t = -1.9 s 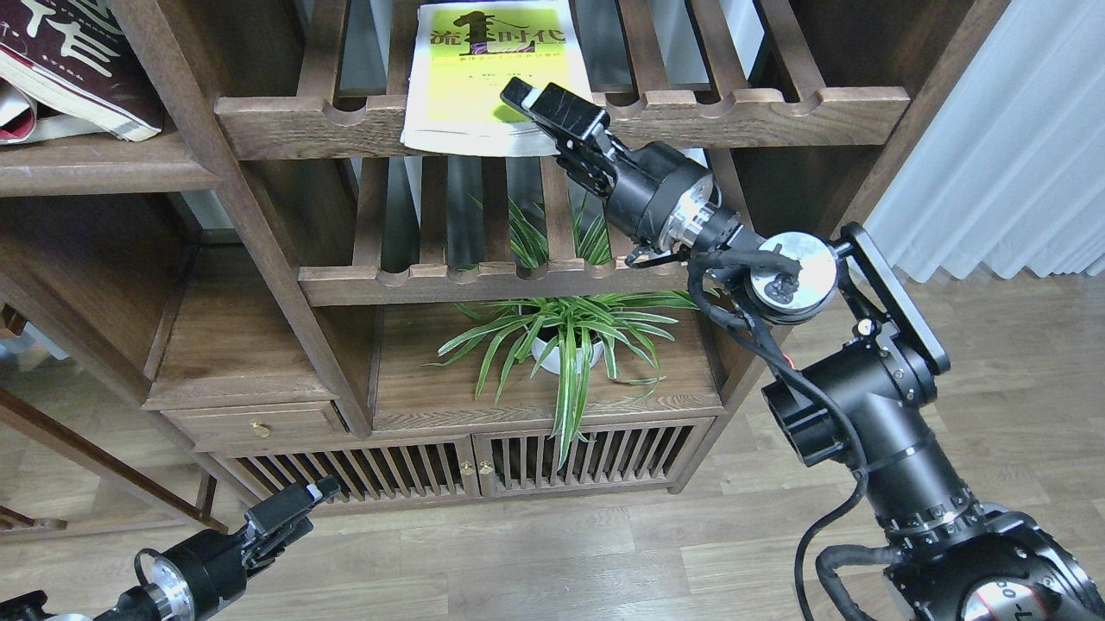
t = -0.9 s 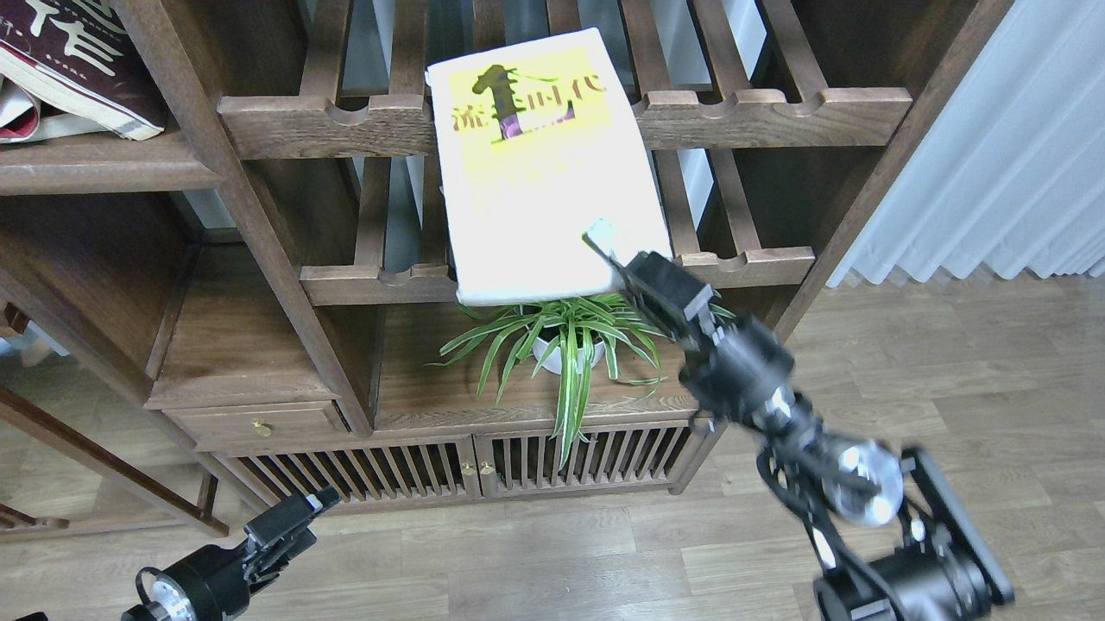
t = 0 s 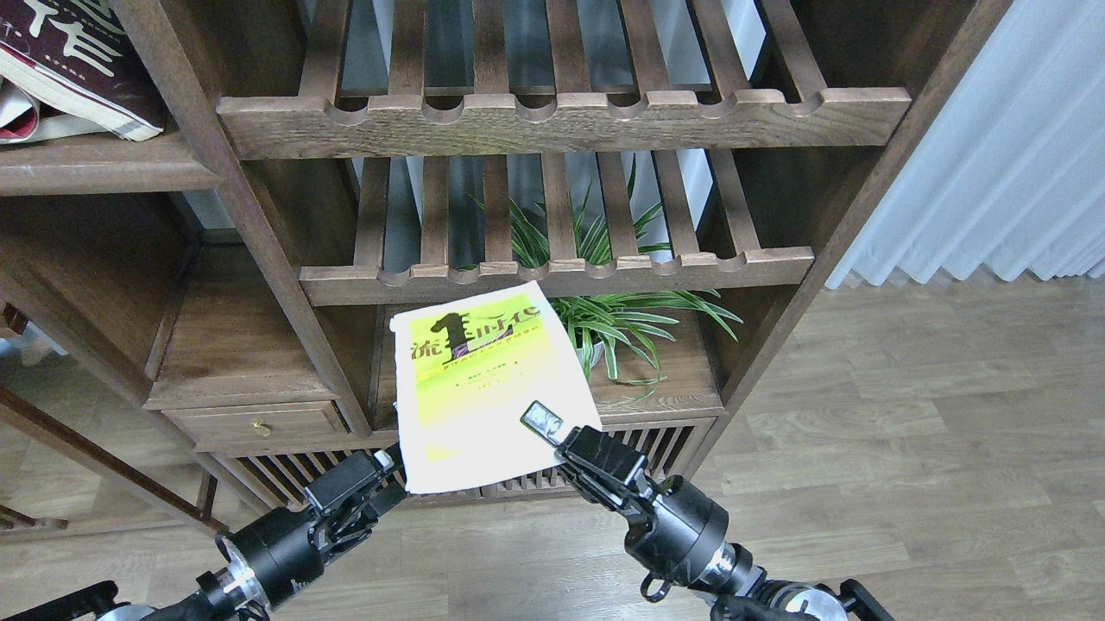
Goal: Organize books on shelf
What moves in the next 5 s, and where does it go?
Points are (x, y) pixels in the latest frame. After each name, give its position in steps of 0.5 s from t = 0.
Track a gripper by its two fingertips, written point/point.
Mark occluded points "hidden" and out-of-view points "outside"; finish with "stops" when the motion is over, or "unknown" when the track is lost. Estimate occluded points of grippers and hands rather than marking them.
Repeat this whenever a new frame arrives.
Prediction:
yellow-green paperback book: (492, 392) (495, 414) (491, 405) (501, 427) (487, 447) (499, 416) (488, 415) (352, 426) (182, 360) (56, 171) hidden
robot's left gripper: (404, 427)/(454, 491) (413, 435)/(464, 501) (419, 396)/(474, 458) (407, 423)/(462, 485) (401, 390)/(457, 447) (483, 388)/(493, 397) (484, 381)/(485, 382) (367, 393)/(367, 393) (172, 332)/(173, 333) outside outside
robot's right gripper: (517, 414)/(517, 414) (529, 431)/(529, 431) (518, 454)/(518, 454) (536, 449)/(536, 449) (506, 470)/(506, 470) (500, 474)/(499, 474) (518, 456)/(479, 517) (556, 450)/(510, 522) (563, 456)/(519, 525) (562, 445)/(519, 513) (563, 444)/(520, 512)

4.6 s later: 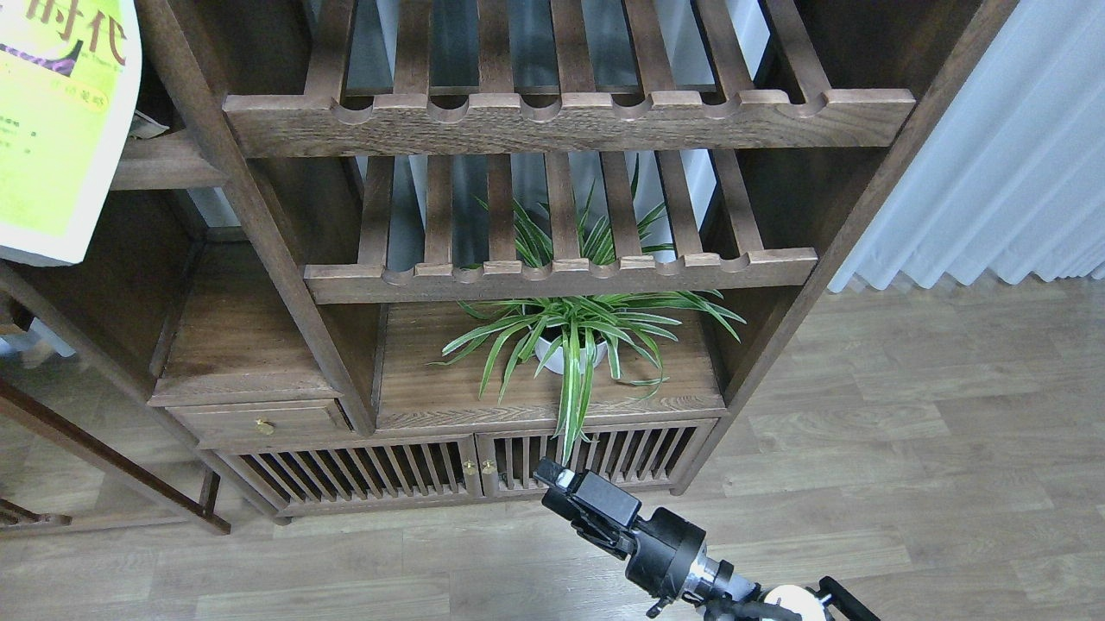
yellow-green paperback book: (24, 104) hidden hidden hidden (26, 3) (24, 5) (22, 6) (43, 45) (52, 72) stops
robot's left gripper: outside outside outside outside outside outside outside outside outside outside/(26, 17) outside

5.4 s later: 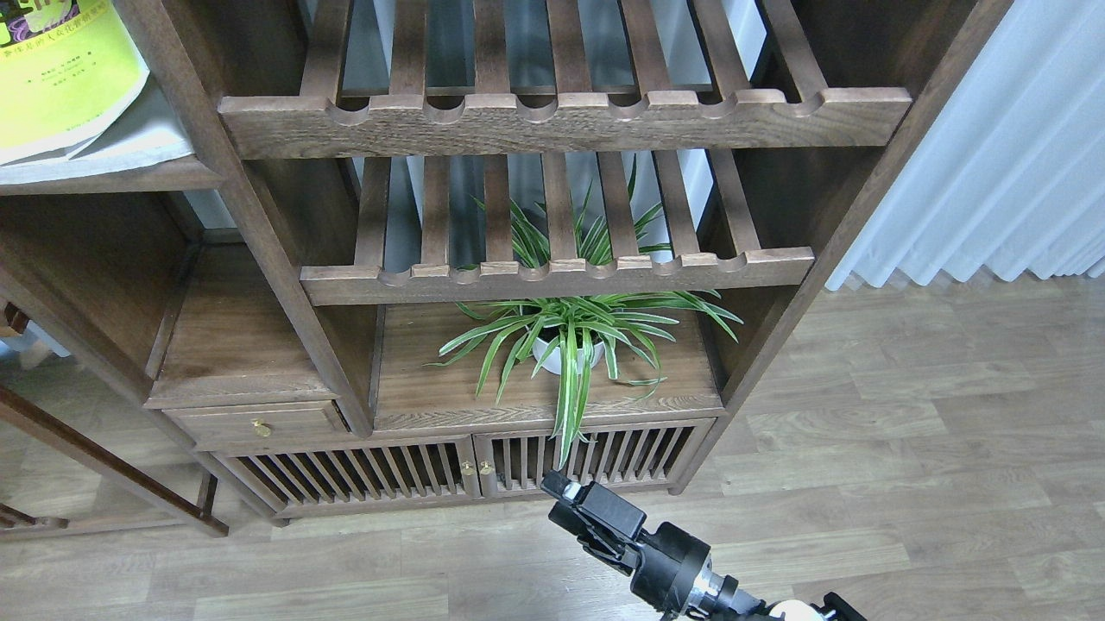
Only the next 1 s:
robot's left gripper: outside outside (112, 366)/(147, 439)

